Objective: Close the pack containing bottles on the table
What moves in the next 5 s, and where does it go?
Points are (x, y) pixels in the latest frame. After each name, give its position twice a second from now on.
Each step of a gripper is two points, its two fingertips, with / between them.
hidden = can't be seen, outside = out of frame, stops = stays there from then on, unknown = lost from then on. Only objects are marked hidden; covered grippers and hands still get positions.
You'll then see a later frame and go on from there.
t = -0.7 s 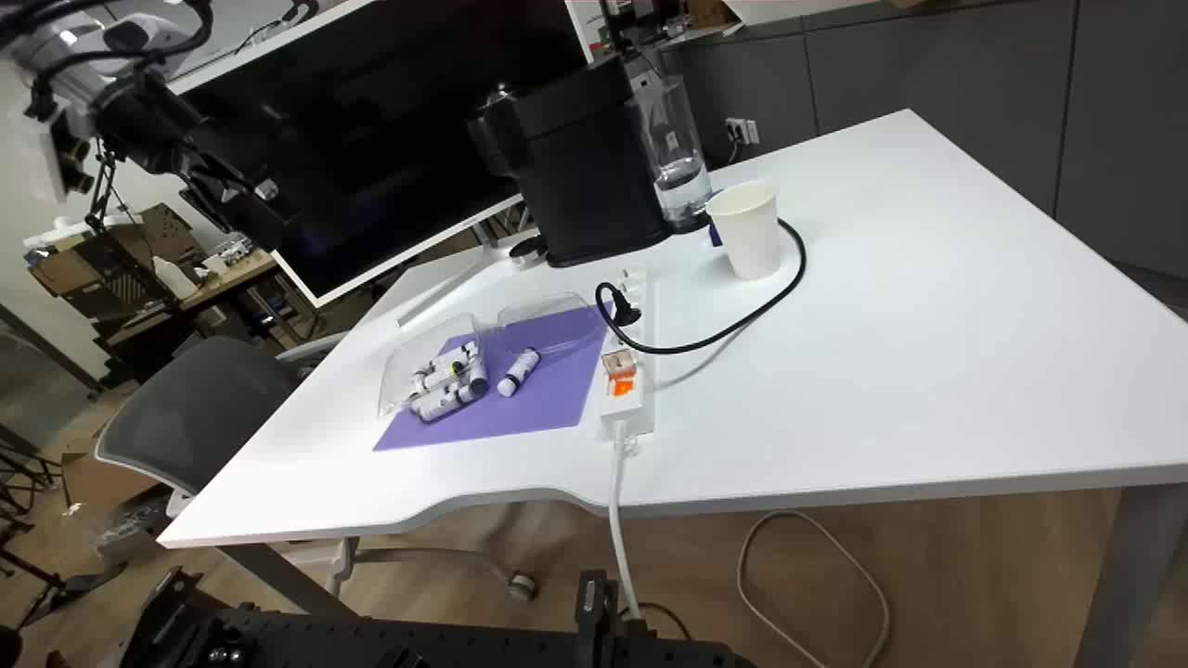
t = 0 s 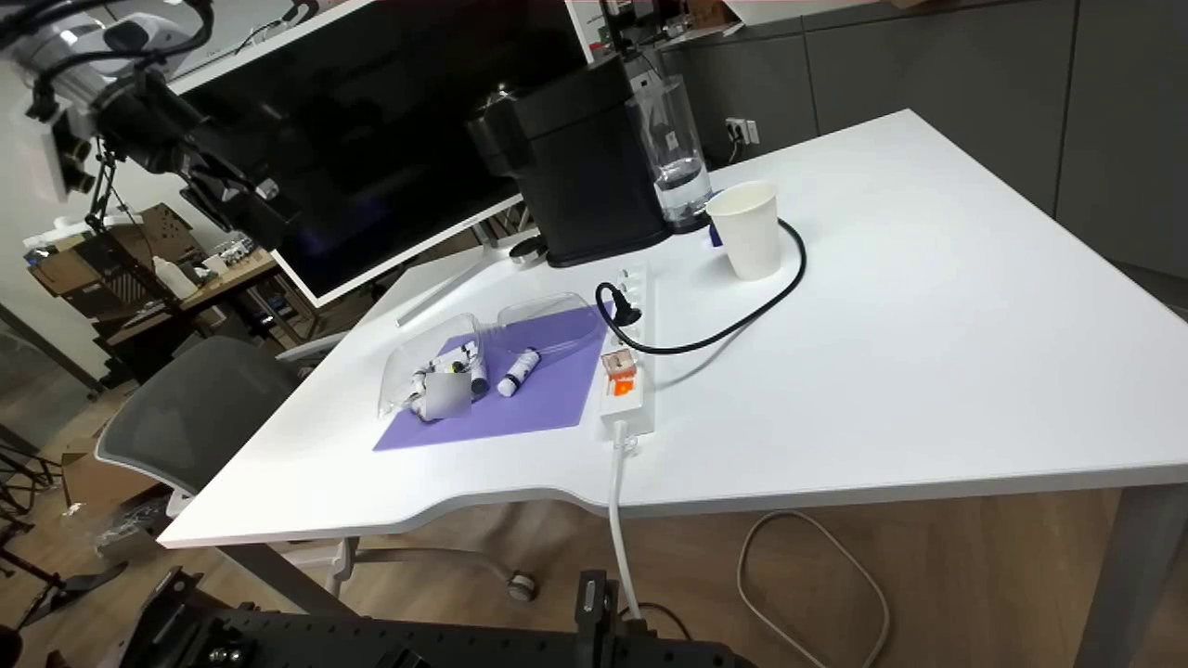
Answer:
gripper: (294, 216)/(278, 244) (334, 219)/(322, 228) (423, 264)/(407, 241) (491, 295)/(473, 252) (460, 281)/(445, 236) (432, 266)/(426, 218) (470, 282)/(467, 230) (492, 300)/(487, 249) (543, 321)/(533, 274) (549, 317)/(531, 278) (545, 326)/(527, 287)

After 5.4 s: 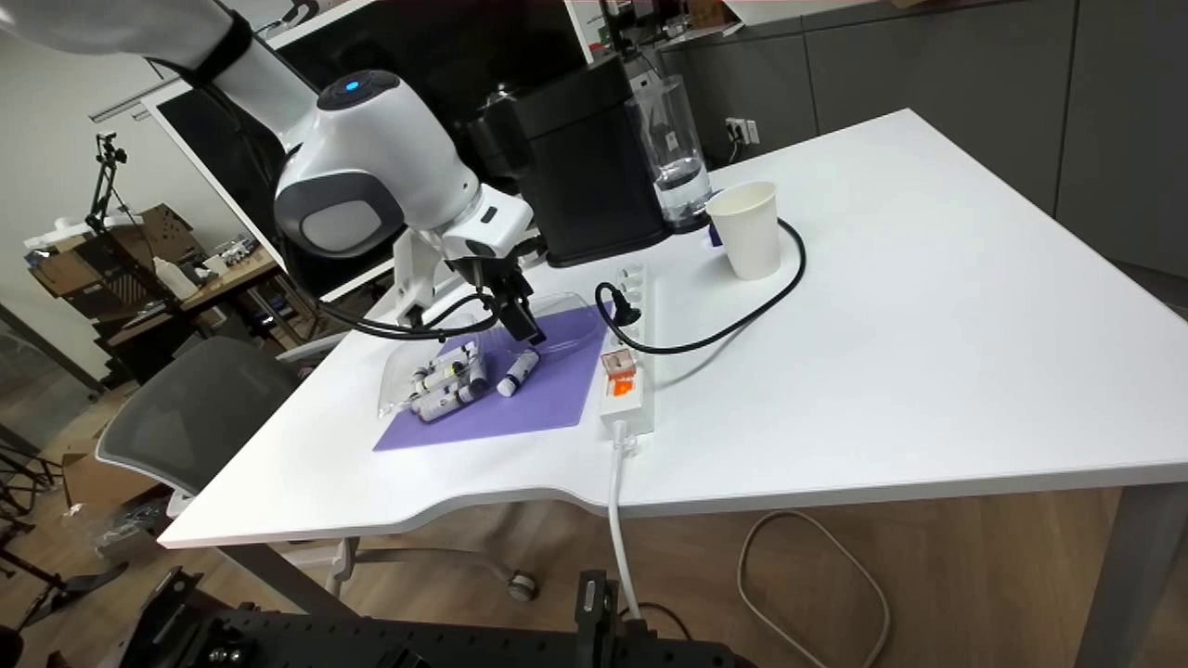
clear plastic hinged pack with small bottles: (486, 353) (486, 353) (486, 353) (486, 353) (486, 352) (484, 348) (472, 343) (450, 344) (439, 349) stops
gripper: (541, 341)/(529, 299) (542, 363)/(534, 317) (553, 362)/(543, 315) (572, 363)/(557, 316) (571, 349)/(549, 305) (561, 347)/(532, 306) (540, 329)/(501, 295) (505, 311)/(456, 291) (477, 298)/(424, 290) (457, 304)/(402, 303) (430, 313)/(374, 324)

